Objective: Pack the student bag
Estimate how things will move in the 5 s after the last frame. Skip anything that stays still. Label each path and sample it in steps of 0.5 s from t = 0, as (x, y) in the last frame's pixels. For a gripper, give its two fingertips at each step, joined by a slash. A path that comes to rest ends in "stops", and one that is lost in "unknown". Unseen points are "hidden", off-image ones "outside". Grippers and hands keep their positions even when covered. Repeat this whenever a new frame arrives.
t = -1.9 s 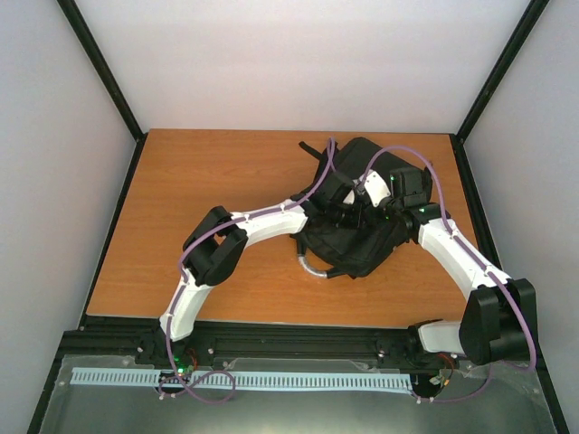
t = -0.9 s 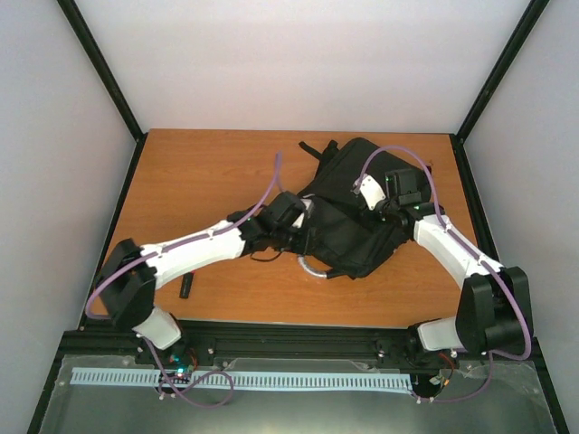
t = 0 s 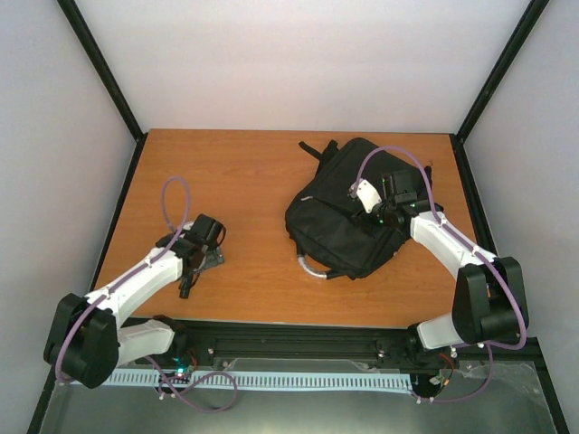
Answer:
black highlighter with pink cap: (187, 282) (187, 282) (191, 284) (199, 288) (200, 288) (209, 286) (226, 278) (230, 275) (248, 258) (267, 242) (295, 225)
robot's left gripper: (179, 267)/(211, 254) (178, 274)/(209, 259) (186, 275)/(217, 261) (194, 277)/(223, 262) (188, 288)/(217, 270) (205, 287)/(231, 272) (218, 281)/(243, 270) (215, 278)/(232, 272) (221, 274)/(229, 271) (243, 253)/(251, 251) (295, 220)/(301, 219)

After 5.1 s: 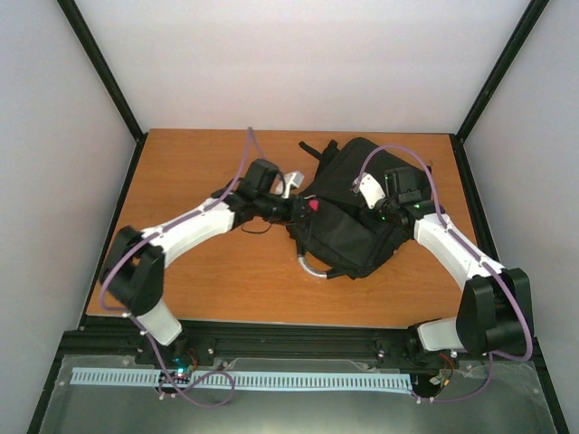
black highlighter with pink cap: (310, 220) (344, 230) (346, 221) (347, 221) (350, 222) (360, 215) (361, 216) (361, 217) hidden hidden hidden
robot's left gripper: (311, 218)/(317, 217) (346, 227)/(351, 227) (344, 215)/(353, 215) (328, 231)/(339, 232) (342, 241)/(345, 241) (350, 215)/(352, 214) (336, 215)/(346, 214) (344, 239)/(344, 238) (360, 227)/(360, 227) (361, 219)/(361, 219) (329, 232)/(346, 234)
robot's right gripper: (360, 208)/(360, 208) (361, 207)/(361, 207) (360, 207)/(361, 207) (360, 207)/(360, 207) (360, 208)/(360, 207) (360, 208)/(360, 207) (360, 208)/(360, 208) (360, 208)/(360, 208) (360, 208)/(360, 208) (360, 208)/(360, 208) (349, 220)/(359, 210)

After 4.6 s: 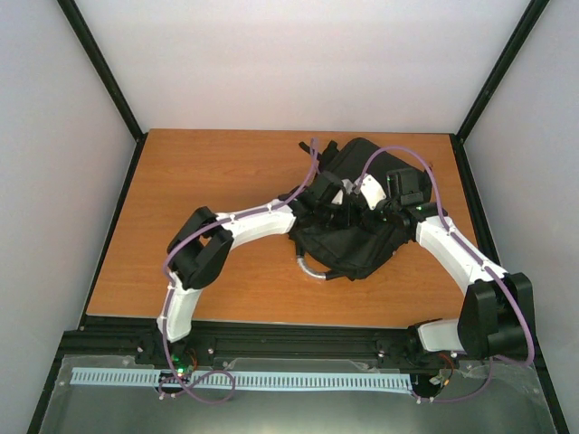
black backpack: (356, 208) (356, 208) (355, 208) (347, 208) (316, 208) (308, 218) (305, 222) (306, 222) (313, 216) stops
robot's left gripper: (357, 221)/(358, 221) (317, 229)/(339, 233) (281, 210)/(306, 208) (293, 221)/(304, 219) (271, 236)/(271, 236) (260, 264)/(276, 260) (243, 251)/(264, 245) (254, 264)/(271, 259) (264, 260)/(283, 257) (263, 247)/(279, 240) (272, 243)/(285, 235)
robot's right gripper: (359, 209)/(360, 208) (351, 216)/(361, 206) (393, 214)/(414, 208) (388, 230)/(407, 227) (345, 208)/(359, 201) (336, 198)/(350, 192) (340, 231)/(350, 220) (336, 254)/(343, 245) (357, 215)/(367, 206) (311, 245)/(315, 230) (297, 257)/(298, 239)

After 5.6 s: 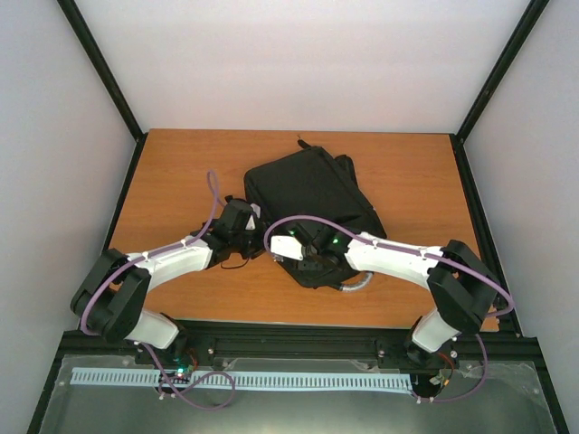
black backpack: (313, 216) (313, 215) (313, 215) (313, 214) (314, 212) (314, 212) (314, 212) (314, 212) (314, 211) (316, 208) (318, 204)
robot's right gripper: (297, 259)/(298, 239) (298, 250)/(299, 240) (297, 249)/(298, 239) (296, 255)/(296, 240) (295, 251)/(296, 239) (294, 243)/(295, 234) (292, 244)/(293, 234) (289, 243)/(290, 233) (290, 238)/(290, 238) (299, 229)/(299, 229) (303, 224)/(303, 224)

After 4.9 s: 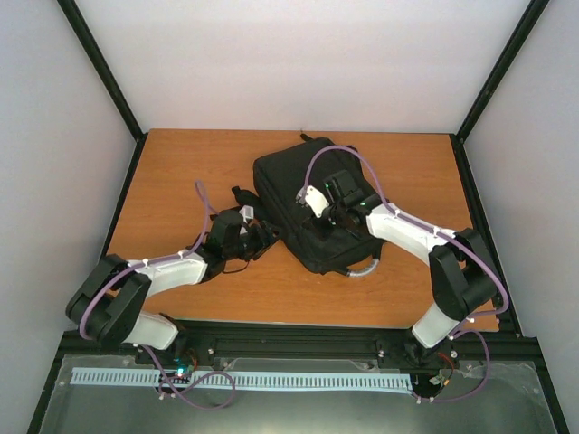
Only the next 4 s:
robot's left gripper: (273, 242)/(284, 232) (288, 240)/(296, 231) (295, 235)/(295, 235) (293, 235)/(293, 235) (292, 236)/(292, 236) (292, 236)/(292, 236) (291, 237)/(291, 237) (267, 205)/(293, 200) (215, 189)/(252, 190)
robot's right gripper: (303, 224)/(304, 224) (302, 224)/(302, 224) (306, 223)/(307, 223) (336, 206)/(336, 206) (358, 198)/(358, 198) (369, 198)/(369, 198) (371, 198)/(374, 197) (377, 167)/(405, 159) (395, 165)/(430, 157)

